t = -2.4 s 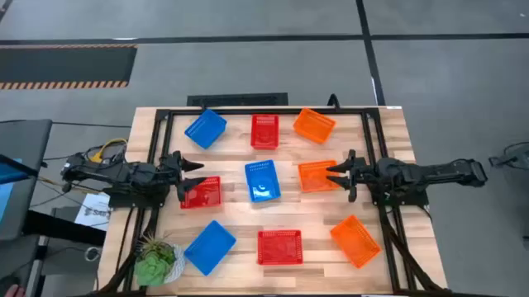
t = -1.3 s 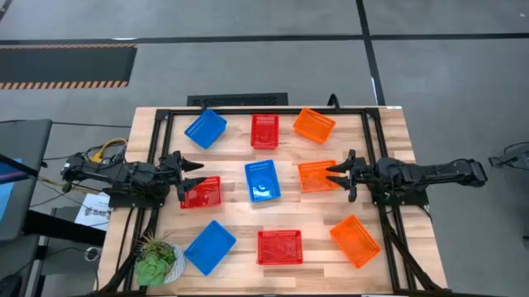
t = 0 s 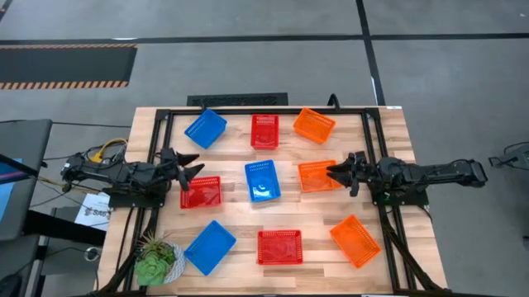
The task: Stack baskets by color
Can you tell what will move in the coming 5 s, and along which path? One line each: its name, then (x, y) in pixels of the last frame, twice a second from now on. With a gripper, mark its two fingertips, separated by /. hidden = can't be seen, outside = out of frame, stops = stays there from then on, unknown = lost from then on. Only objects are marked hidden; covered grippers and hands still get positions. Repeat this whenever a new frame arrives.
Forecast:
orange plastic basket: (319, 176) (319, 176) (319, 176) (319, 176) (319, 176) (319, 176) (319, 176) (319, 176) (319, 176) (319, 177) (328, 165)
robot's left gripper: (199, 155)/(204, 163) (197, 151)/(201, 156) (194, 147)/(191, 155) (192, 151)/(196, 159) (198, 157)/(203, 165) (198, 156)/(203, 165) (199, 154)/(205, 163) stops
robot's right gripper: (326, 173)/(326, 167) (327, 168)/(328, 162) (331, 148)/(334, 142) (326, 150)/(332, 143) (339, 172)/(348, 167) (338, 182)/(347, 178) (337, 178)/(350, 172) (333, 172)/(345, 168) (331, 168)/(339, 166) (334, 166)/(334, 166) (331, 143)/(332, 143)

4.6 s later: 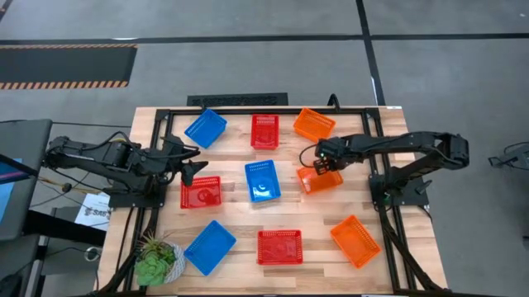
orange plastic basket: (319, 177) (330, 163) (359, 201) (368, 223) (365, 234) (362, 246) (359, 246) (356, 243) (355, 242) (355, 239) (354, 236)
robot's right gripper: (331, 163)/(332, 163) (337, 144)/(337, 143) (349, 179)/(349, 179) (347, 212)/(347, 212) (340, 230)/(340, 230) (340, 234)/(339, 233) (337, 235)/(337, 234) (336, 233)/(333, 228) (331, 227)/(330, 215) (358, 268)/(366, 261) (368, 287)/(378, 283)

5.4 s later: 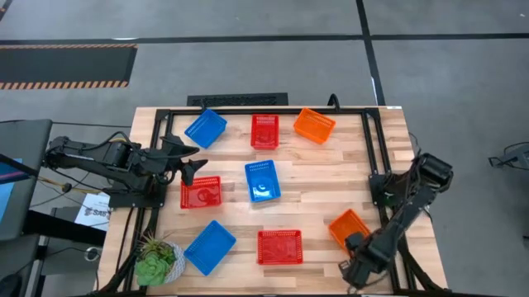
orange plastic basket: (353, 233) (333, 193) (318, 164) stops
orange plastic basket: (353, 233) (333, 194) (318, 165) stops
blue plastic basket: (210, 247) (210, 247) (210, 247) (210, 247) (210, 247) (210, 247) (210, 246) (213, 243) (224, 238) (245, 195) (262, 162)
robot's left gripper: (200, 150)/(207, 160) (200, 149)/(207, 159) (200, 152)/(208, 161) (202, 160)/(208, 169) stops
robot's right gripper: (361, 267)/(369, 263) (338, 225)/(344, 219) (316, 196)/(321, 190) (254, 194)/(258, 187) (226, 219)/(229, 211) (224, 233)/(227, 225) (224, 233)/(226, 224) (224, 233)/(227, 225) (227, 228)/(227, 228) (252, 166)/(252, 166) (259, 145)/(259, 145)

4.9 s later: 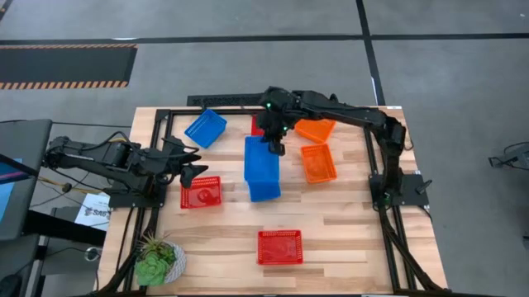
blue plastic basket: (262, 160) (263, 171) stops
robot's right gripper: (260, 144)/(260, 144) (260, 156)/(260, 156) (259, 158)/(259, 158) (257, 158)/(257, 157) (257, 159)/(257, 158) (256, 158)/(256, 158) (256, 159)/(256, 159) (255, 162)/(255, 162) (258, 163)/(258, 163) (260, 163)/(260, 161) (261, 163)/(260, 158)

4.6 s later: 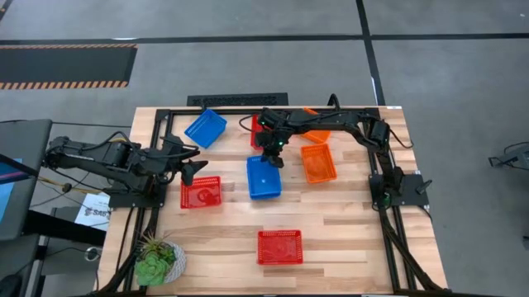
robot's left gripper: (200, 152)/(207, 161) (200, 153)/(207, 161) (200, 152)/(207, 161) (193, 140)/(202, 148) (188, 128)/(199, 135) (193, 126)/(204, 132) (200, 130)/(210, 136) (203, 132)/(213, 139) (217, 144)/(225, 150) (224, 146)/(231, 153) (201, 130)/(210, 137)
robot's right gripper: (261, 162)/(260, 161) (261, 164)/(261, 158) (261, 161)/(260, 154) (258, 157)/(257, 149) (255, 154)/(254, 146) (252, 153)/(251, 144) (252, 156)/(251, 148) (255, 160)/(253, 152) (256, 161)/(254, 153) (259, 165)/(257, 158) (254, 170)/(252, 163)

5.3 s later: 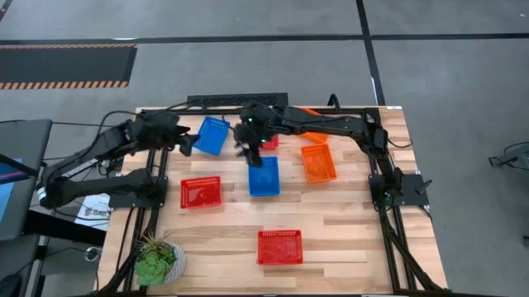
blue plastic basket: (212, 136) (211, 136) (211, 136) (215, 135) (225, 135) (228, 135) (221, 133) (217, 131) (226, 133) (239, 138) (253, 143)
robot's left gripper: (190, 129)/(199, 136) (179, 127)/(188, 133) stops
robot's right gripper: (235, 156)/(234, 147) (208, 145)/(209, 136) (207, 151)/(209, 143) (211, 154)/(213, 146) (230, 160)/(232, 152) (224, 156)/(226, 147) (220, 152)/(222, 145) (222, 149)/(222, 148) (226, 151)/(226, 151) (233, 143)/(233, 143) (263, 148)/(263, 148)

